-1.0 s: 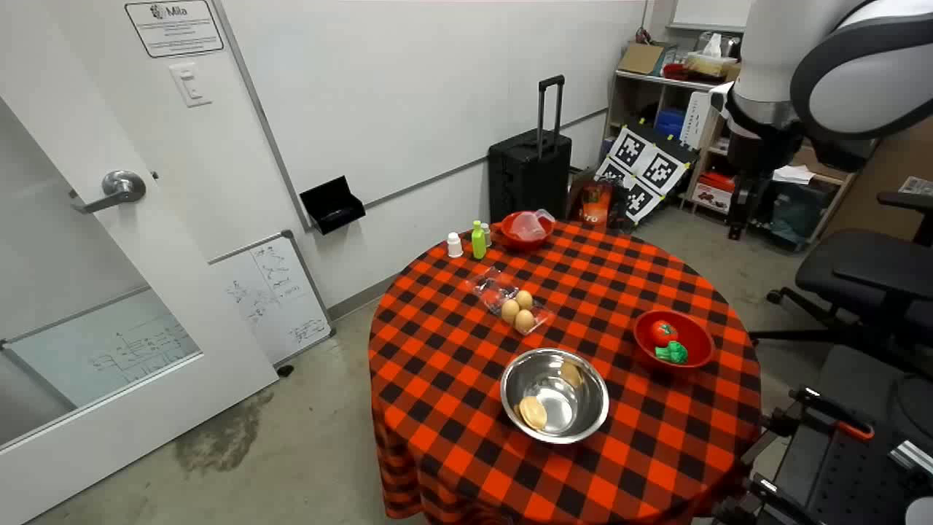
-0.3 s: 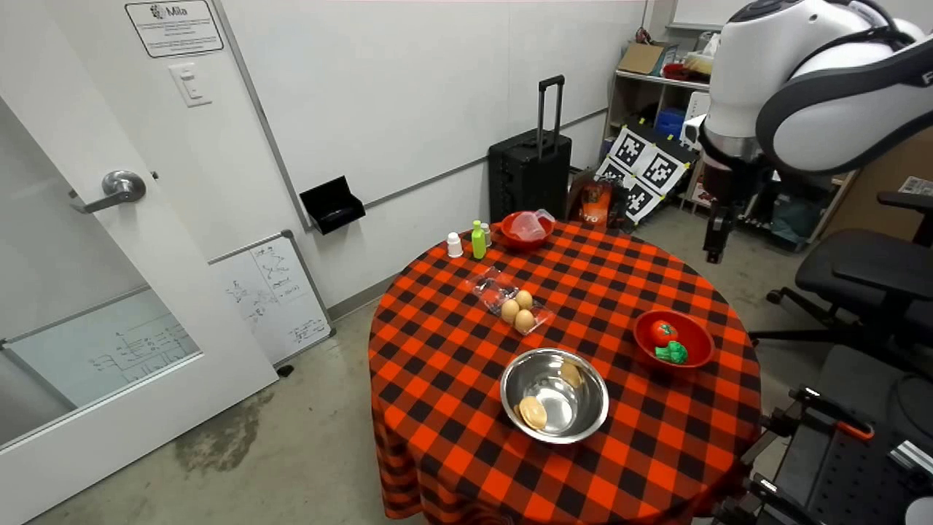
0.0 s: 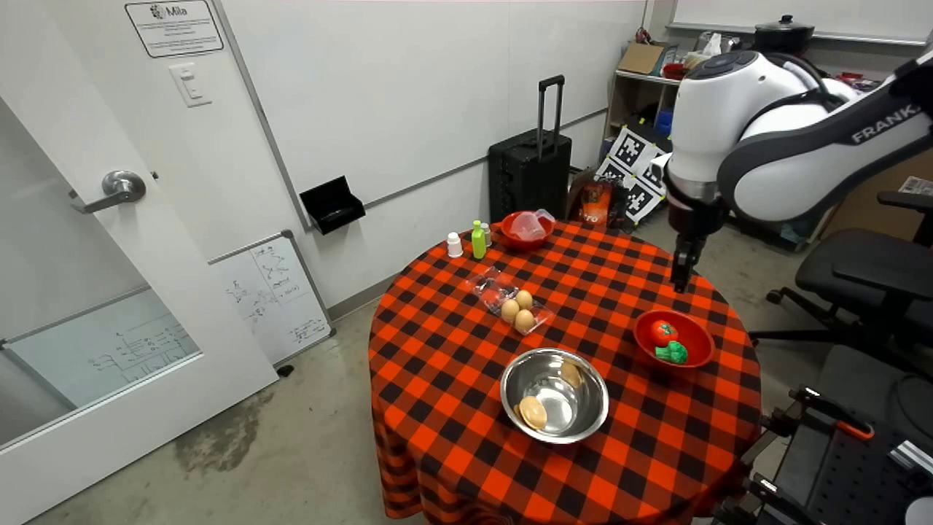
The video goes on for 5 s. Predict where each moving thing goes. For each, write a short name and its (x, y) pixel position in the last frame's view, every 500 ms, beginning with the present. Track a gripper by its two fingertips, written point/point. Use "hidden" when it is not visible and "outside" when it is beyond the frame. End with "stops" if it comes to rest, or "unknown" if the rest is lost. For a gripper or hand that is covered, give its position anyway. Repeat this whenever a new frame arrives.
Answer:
tan oval toy food: (532, 413) (532, 413) (532, 413) (532, 413) (532, 413) (532, 413) (533, 413) (538, 405) (546, 389) (556, 371) (589, 334)
gripper: (691, 255)/(678, 289) (644, 313)/(623, 342) (597, 346)/(574, 374) (566, 364)/(542, 391) (547, 379)/(523, 406) (543, 389)/(519, 417) (541, 398)/(522, 422) (538, 404)/(526, 419) (541, 395)/(529, 411) (557, 364)/(547, 381) (592, 324)/(583, 340)

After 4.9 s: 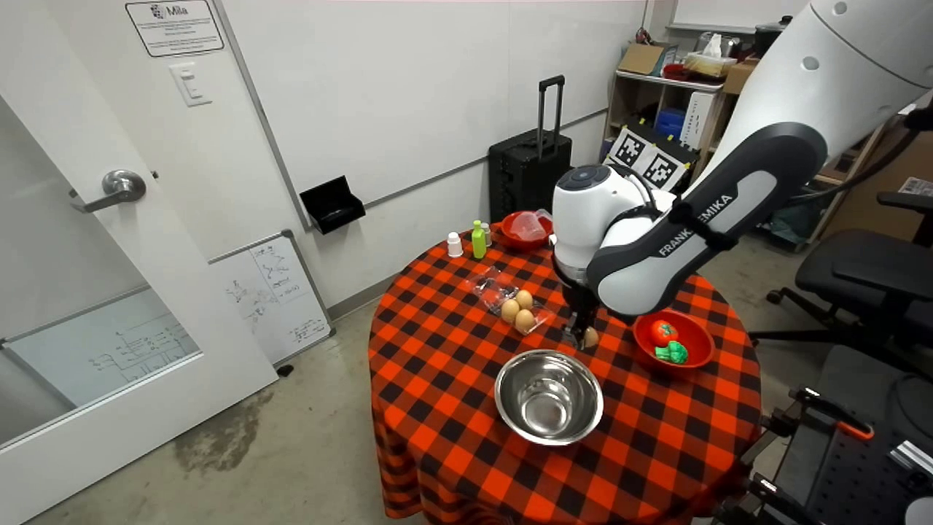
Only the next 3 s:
tan oval toy food: (588, 337) (600, 312) (590, 308) (574, 315) (566, 316) stops
gripper: (587, 329)/(578, 345) (602, 304)/(594, 320) (594, 300)/(585, 313) (574, 309)/(566, 321) (572, 304)/(557, 324) (566, 286)/(550, 312) (571, 283)/(557, 312)

